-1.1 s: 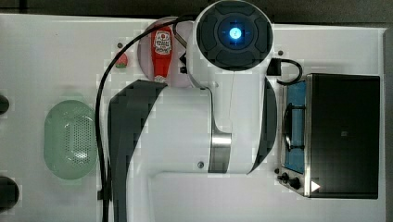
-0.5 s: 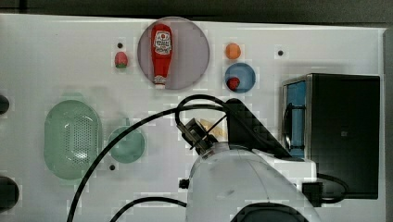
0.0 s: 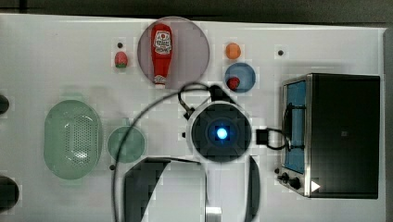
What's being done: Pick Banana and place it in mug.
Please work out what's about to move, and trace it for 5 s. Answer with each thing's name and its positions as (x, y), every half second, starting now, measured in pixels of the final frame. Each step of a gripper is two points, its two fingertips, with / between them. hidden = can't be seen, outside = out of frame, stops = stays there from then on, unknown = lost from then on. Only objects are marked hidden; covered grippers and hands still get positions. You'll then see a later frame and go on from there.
yellow peeled banana: hidden (212, 130) hidden hidden (212, 130) (213, 129) hidden hidden hidden (117, 148) (109, 142)
gripper: (222, 149)/(197, 123) (220, 163)/(198, 144) (221, 140)/(196, 132) (223, 141)/(200, 134) (217, 137)/(202, 133) (215, 133)/(205, 130) (221, 138)/(208, 134) (216, 141)/(202, 137) (166, 148)/(151, 143) (110, 168)/(98, 163) (110, 159)/(98, 153)

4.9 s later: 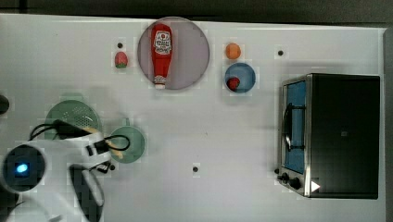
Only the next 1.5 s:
yellow peeled banana: (103, 142) (128, 140) (128, 142) hidden
gripper: (101, 159)/(89, 153) (123, 157)/(103, 145) (127, 150)/(100, 132) (143, 150)/(115, 126)

